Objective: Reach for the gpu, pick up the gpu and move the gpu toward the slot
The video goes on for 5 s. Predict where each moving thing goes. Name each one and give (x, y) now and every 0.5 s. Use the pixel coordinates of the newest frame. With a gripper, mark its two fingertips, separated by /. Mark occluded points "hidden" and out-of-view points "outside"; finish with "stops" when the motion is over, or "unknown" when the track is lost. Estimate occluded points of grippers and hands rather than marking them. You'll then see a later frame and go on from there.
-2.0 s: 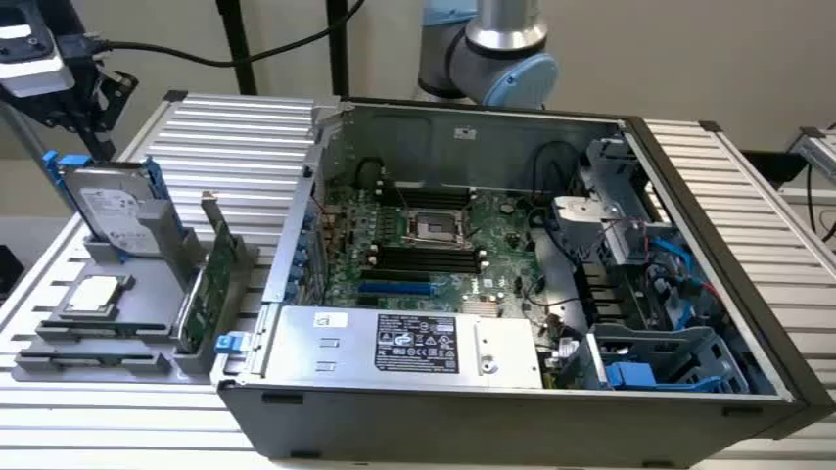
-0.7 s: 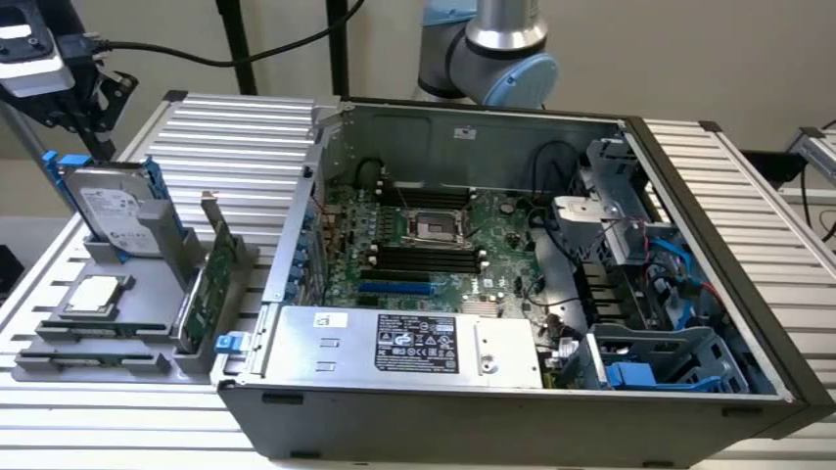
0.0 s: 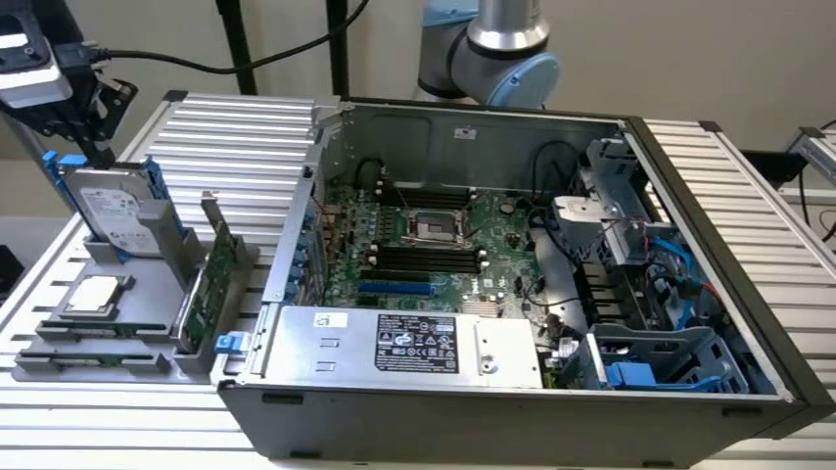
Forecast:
black two-finger gripper: (99, 170)/(108, 167) (105, 177)/(115, 174) (114, 184)/(124, 182) (129, 192)/(138, 189) (138, 200)/(147, 197) (144, 208)/(154, 206) (151, 217)/(161, 214) (155, 230)/(164, 227) (161, 238)/(170, 236) (167, 244)/(176, 242) (167, 244)/(176, 242)

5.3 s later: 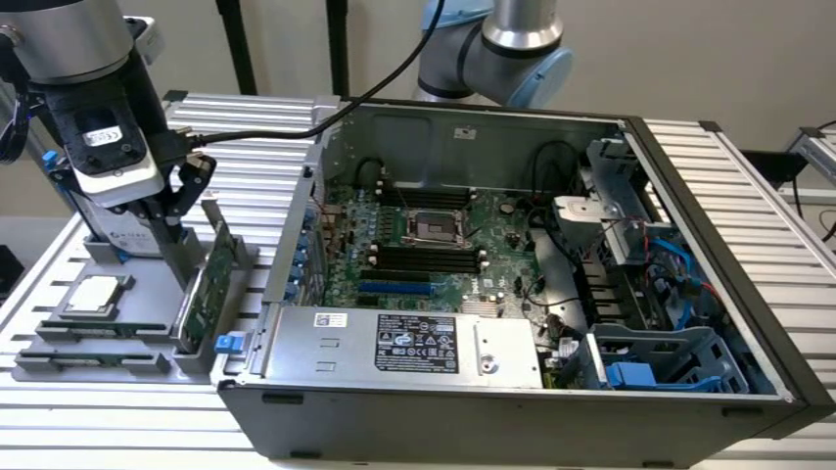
black two-finger gripper: (167, 244)/(176, 242) (166, 244)/(177, 242) (162, 244)/(182, 242) (155, 244)/(189, 242) (157, 249)/(193, 246) (161, 254)/(195, 252) (164, 260)/(197, 257) (165, 266)/(199, 263) (168, 271)/(201, 267) (170, 276)/(203, 272) (172, 281)/(205, 277)

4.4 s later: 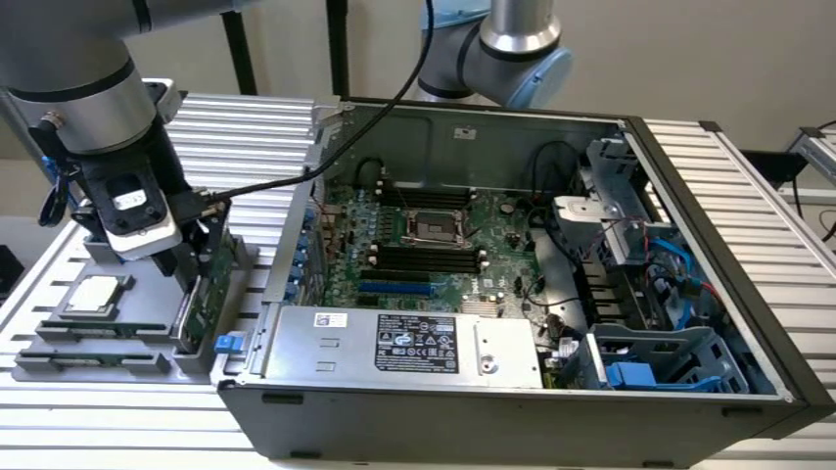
black two-finger gripper: (170, 275)/(202, 272) (172, 280)/(205, 276) (174, 285)/(207, 281) (176, 289)/(209, 285) (177, 289)/(209, 285) (178, 289)/(209, 285) (183, 289)/(207, 286) stops

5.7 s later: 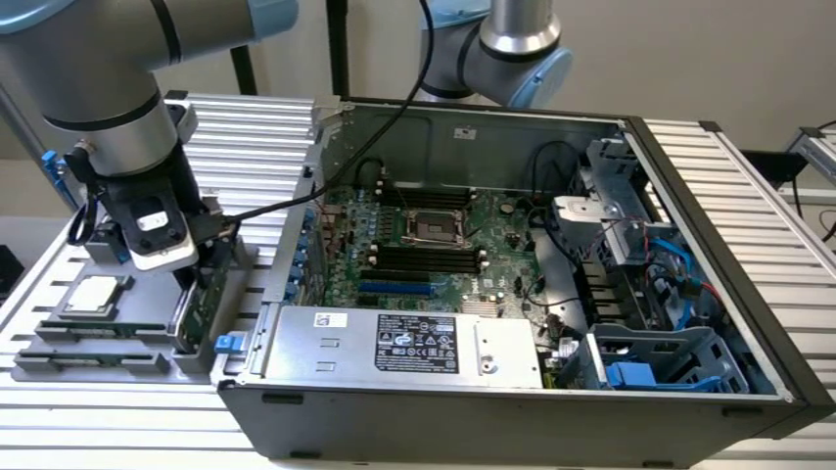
green graphics card: (202, 286) (199, 284) (195, 279) (190, 272) (189, 262) (189, 253) (188, 243) (193, 229) (205, 212) (222, 192) (246, 186)
black two-finger gripper: (186, 287)/(201, 286) (182, 283)/(199, 282) (179, 277)/(196, 276) (175, 268)/(193, 268) (174, 255)/(193, 255) (175, 240)/(195, 240) (176, 225)/(197, 225) (181, 208)/(202, 208) (192, 188)/(215, 190) (209, 168)/(232, 171) (235, 163)/(259, 166)

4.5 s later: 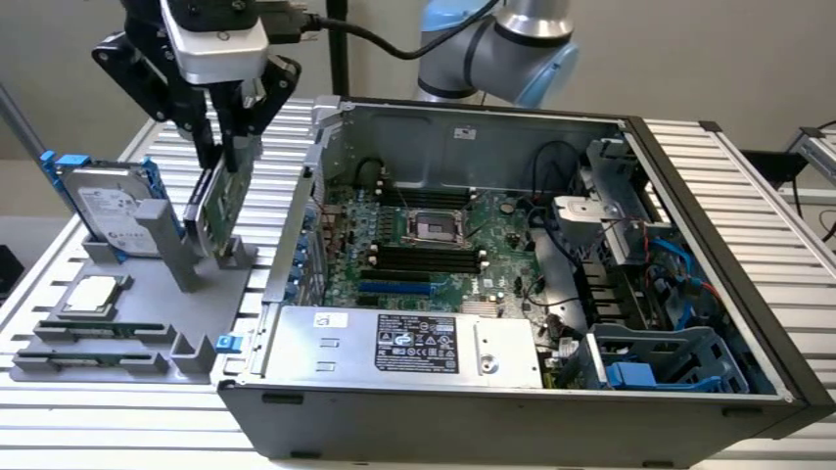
green graphics card: (222, 192) (246, 186) (271, 182) (298, 180) (326, 179) (354, 179) (383, 179) (407, 178) (427, 177) (437, 176) (451, 176)
black two-finger gripper: (209, 168)/(232, 171) (235, 163)/(259, 166) (262, 159)/(285, 163) (291, 158)/(313, 162) (319, 158)/(342, 162) (348, 159)/(369, 163) (376, 161)/(397, 164) (400, 161)/(422, 164) (419, 159)/(441, 163) (429, 157)/(451, 161) (442, 157)/(464, 161)

